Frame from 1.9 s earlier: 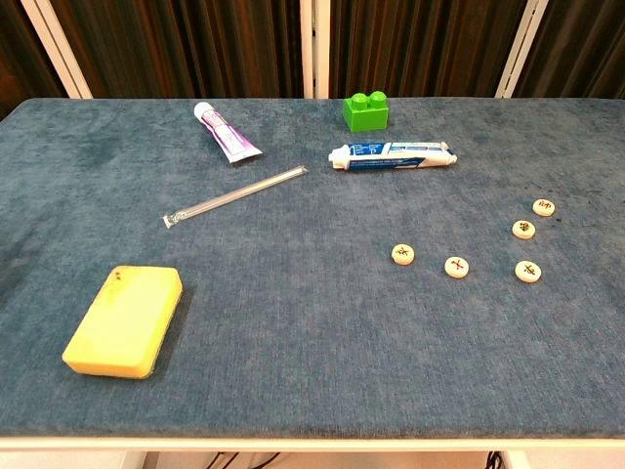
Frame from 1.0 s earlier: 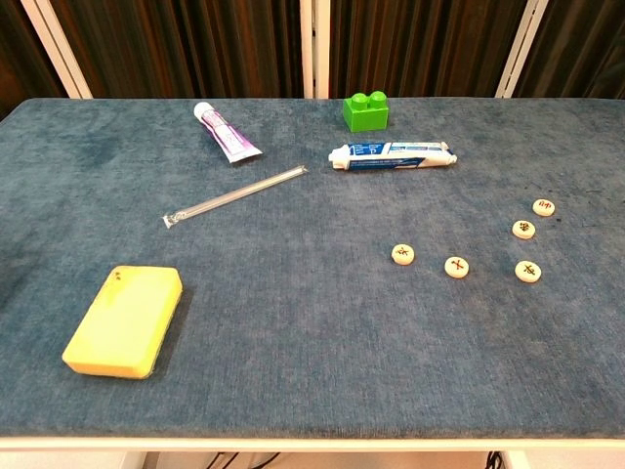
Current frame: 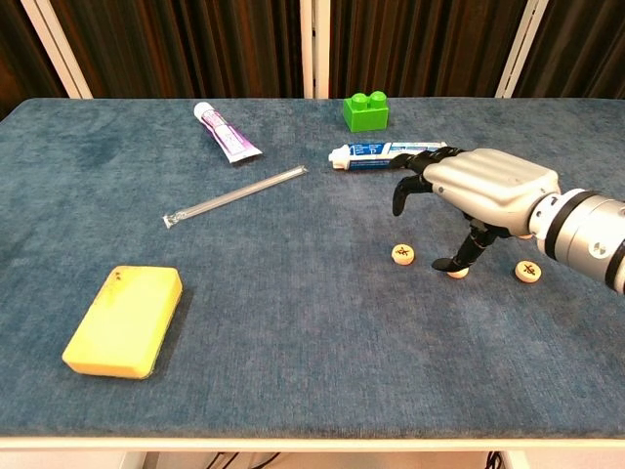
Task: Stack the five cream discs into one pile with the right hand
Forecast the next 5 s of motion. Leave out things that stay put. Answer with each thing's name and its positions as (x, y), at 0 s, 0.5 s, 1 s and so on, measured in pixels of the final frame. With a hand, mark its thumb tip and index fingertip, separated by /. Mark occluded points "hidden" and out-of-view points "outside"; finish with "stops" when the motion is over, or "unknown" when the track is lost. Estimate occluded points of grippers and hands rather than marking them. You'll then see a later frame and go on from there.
cream disc with black character: (402, 254) (402, 254) (402, 252) (412, 247) (448, 256) (460, 260) stops
right robot hand: (434, 265)/(396, 214) (411, 262)/(389, 231) (409, 263)/(393, 242) (419, 258)/(404, 237) (457, 266)/(439, 246) (469, 271)/(450, 251) (468, 274)/(449, 254) (468, 275)/(444, 251) (467, 275)/(438, 246) (518, 259)/(487, 227) (541, 277)/(509, 244)

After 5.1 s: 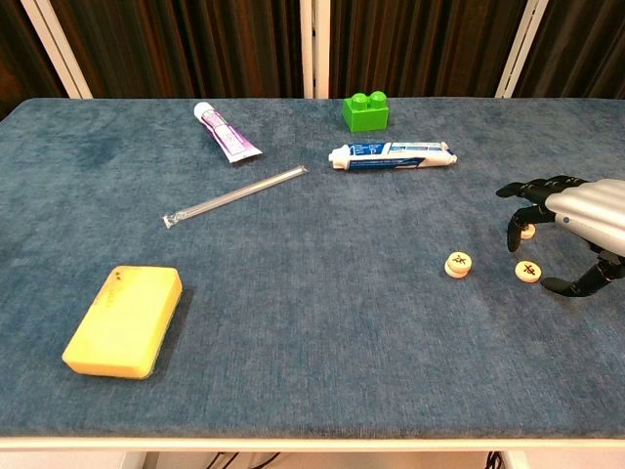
cream disc with black character: (527, 272) (527, 272) (527, 265) (493, 234) (466, 253) stops
right robot hand: (544, 282)/(512, 250) (537, 286)/(517, 263) (533, 277)/(519, 255) (500, 245)/(483, 225) (473, 264)/(456, 245) (471, 266)/(453, 246) (474, 263)/(449, 238) (503, 242)/(470, 208) (536, 231)/(508, 197) (531, 239)/(509, 213) (531, 236)/(516, 217)

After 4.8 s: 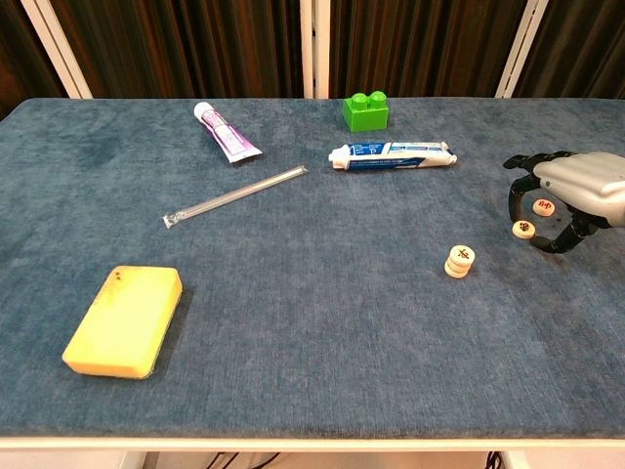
cream disc with black character: (523, 230) (523, 221) (512, 219) (486, 233) (469, 246) (466, 249) stops
right robot hand: (531, 239)/(516, 221) (531, 231)/(516, 212) (520, 228)/(504, 210) (495, 242)/(477, 224) (479, 256)/(460, 238) (477, 259)/(457, 240) (479, 256)/(448, 227) (521, 219)/(491, 187) (554, 206)/(530, 175) (553, 216)/(536, 192) (548, 217)/(537, 199)

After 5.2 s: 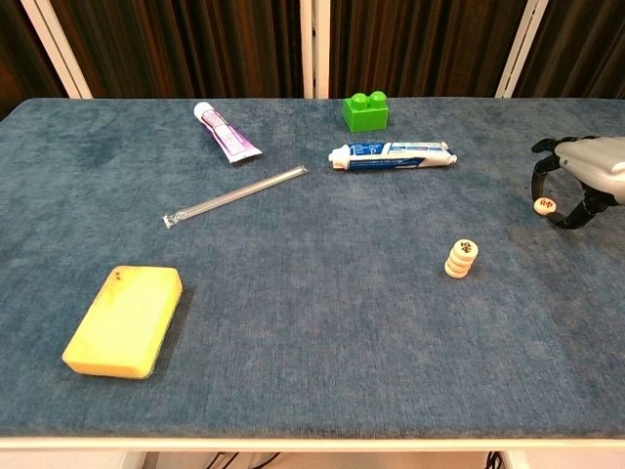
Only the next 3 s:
cream disc with red character: (545, 206) (494, 205) (476, 228) (471, 242) stops
right robot hand: (549, 216)/(537, 198) (501, 215)/(484, 197) (485, 238)/(465, 221) (480, 251)/(459, 234) (480, 253)/(457, 234) (482, 251)/(451, 225) outside

